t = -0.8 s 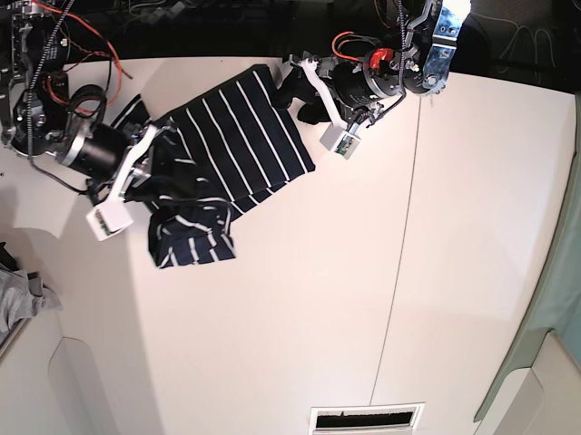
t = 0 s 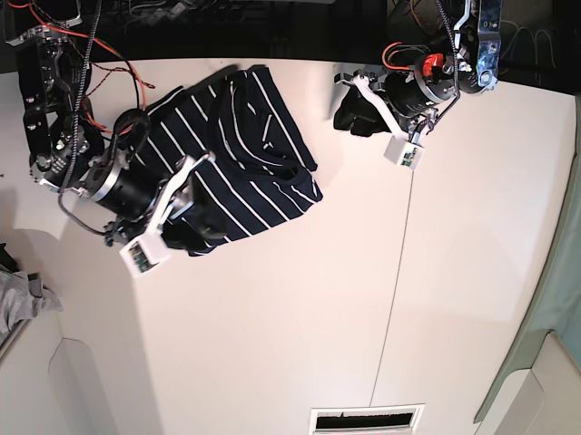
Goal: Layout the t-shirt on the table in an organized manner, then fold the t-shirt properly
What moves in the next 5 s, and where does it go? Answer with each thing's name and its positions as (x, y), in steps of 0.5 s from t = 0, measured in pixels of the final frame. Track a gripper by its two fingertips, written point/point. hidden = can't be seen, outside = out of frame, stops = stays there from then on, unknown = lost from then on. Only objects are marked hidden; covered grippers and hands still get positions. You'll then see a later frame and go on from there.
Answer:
navy striped t-shirt: (231, 158) (231, 158) (231, 158) (224, 157) (216, 157) (216, 157) (216, 157) (230, 170) (247, 183) (264, 185) (274, 193)
robot's left gripper: (344, 138)/(326, 131) (254, 136)/(252, 135) (194, 130)/(193, 129) (246, 113)/(244, 112) (286, 164)/(285, 164) (283, 167)/(281, 166) (238, 104)/(237, 103) (257, 155)/(256, 154) (307, 204)/(306, 204) (313, 214)/(312, 213) (287, 240)/(286, 239)
robot's right gripper: (224, 240)/(206, 253) (170, 292)/(170, 292) (247, 249)/(247, 249) (221, 241)/(221, 241) (203, 222)/(203, 222) (163, 250)/(163, 250) (143, 251)/(142, 251) (149, 220)/(149, 220) (164, 206)/(164, 206) (203, 202)/(203, 202) (222, 193)/(221, 193)

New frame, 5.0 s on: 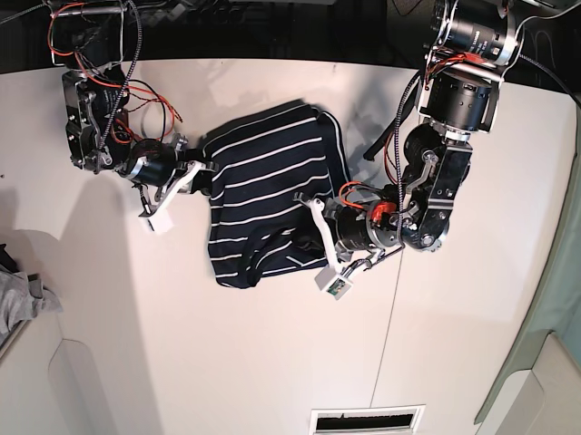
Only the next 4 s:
robot's left gripper: (287, 240)/(286, 239) (285, 269)/(284, 268) (269, 216)/(268, 215) (258, 189)/(257, 188) (251, 194)/(250, 193) (248, 210)/(247, 209) (317, 193)/(315, 193) (371, 98)/(369, 98) outside
robot's right gripper: (222, 193)/(221, 193) (213, 190)/(213, 190) (171, 244)/(171, 244) (227, 262)/(227, 262) (262, 241)/(262, 241) (261, 283)/(261, 283) (181, 283)/(180, 283) (114, 186)/(113, 186) (138, 74)/(138, 74)

